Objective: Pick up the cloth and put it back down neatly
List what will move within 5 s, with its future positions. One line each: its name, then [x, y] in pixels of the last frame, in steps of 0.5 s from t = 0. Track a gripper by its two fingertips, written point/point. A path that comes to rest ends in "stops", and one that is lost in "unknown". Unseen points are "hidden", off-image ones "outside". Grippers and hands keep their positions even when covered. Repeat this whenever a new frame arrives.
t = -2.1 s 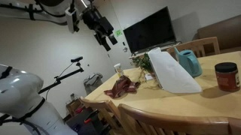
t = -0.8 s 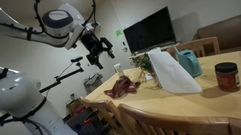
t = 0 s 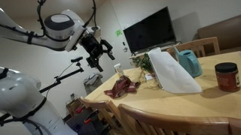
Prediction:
gripper: [114, 59]/[103, 70] [112, 70]/[99, 77] [106, 78]/[92, 83] [102, 82]/[88, 86] [102, 82]/[88, 86] [100, 86]/[88, 89] [103, 87]/[93, 92] [108, 85]/[99, 91] [108, 86]/[100, 92] [106, 89]/[98, 95] [105, 93]/[99, 98]

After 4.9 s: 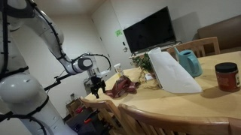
gripper: [105, 93]/[99, 98] [105, 94]/[100, 99] [107, 95]/[102, 99] [111, 94]/[107, 99] [114, 93]/[111, 97] [115, 93]/[112, 98] [116, 94]/[114, 99] [116, 96]/[115, 99] [116, 97]/[116, 98] [113, 94]/[113, 94] [109, 82]/[109, 83]

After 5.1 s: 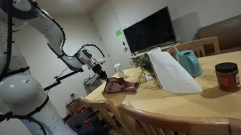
maroon patterned cloth: [119, 86] [115, 86] [112, 84] [110, 81] [107, 79] [106, 76] [104, 74] [100, 64] [101, 59] [101, 63] [102, 73]
gripper: [109, 81]/[109, 82] [108, 75]/[108, 75] [100, 67]/[100, 67] [91, 56]/[91, 56] [89, 55]/[89, 55] [89, 56]/[89, 56] [85, 46]/[85, 47] [82, 30]/[82, 31] [81, 25]/[81, 25] [82, 27]/[82, 28] [79, 34]/[79, 35]

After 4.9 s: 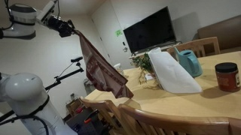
maroon patterned cloth: [102, 72] [100, 79] [105, 78] [111, 78] [113, 80] [117, 82] [119, 81] [120, 82] [121, 83] [122, 85] [123, 84]
gripper: [79, 34]/[79, 34] [78, 35]/[78, 36] [87, 40]/[87, 40] [91, 42]/[90, 42] [94, 46]/[94, 46] [101, 50]/[100, 50] [106, 49]/[106, 49] [107, 49]/[107, 50] [106, 57]/[106, 57] [111, 61]/[111, 61] [116, 59]/[116, 59]

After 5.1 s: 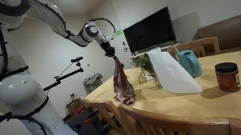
maroon patterned cloth: [123, 84] [123, 85] [123, 85] [125, 84] [126, 84] [126, 85] [127, 87] [128, 87] stops
gripper: [116, 59]/[116, 59] [116, 60]/[116, 60] [118, 60]/[118, 61] [124, 58]/[124, 58] [126, 57]/[126, 57] [126, 58]/[126, 59] [129, 65]/[129, 65] [134, 66]/[134, 66] [135, 66]/[135, 67] [136, 67]/[136, 67] [141, 66]/[141, 66]

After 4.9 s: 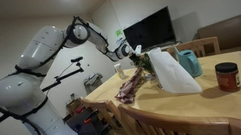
gripper: [141, 65]/[141, 66] [141, 65]/[141, 67] [135, 65]/[134, 70] [127, 67]/[124, 70] [123, 71]/[120, 71] [121, 74]/[119, 73] [118, 79]/[117, 77] [117, 86]/[118, 82] [121, 88]/[123, 84] [124, 85]/[127, 82] [123, 86]/[126, 83]

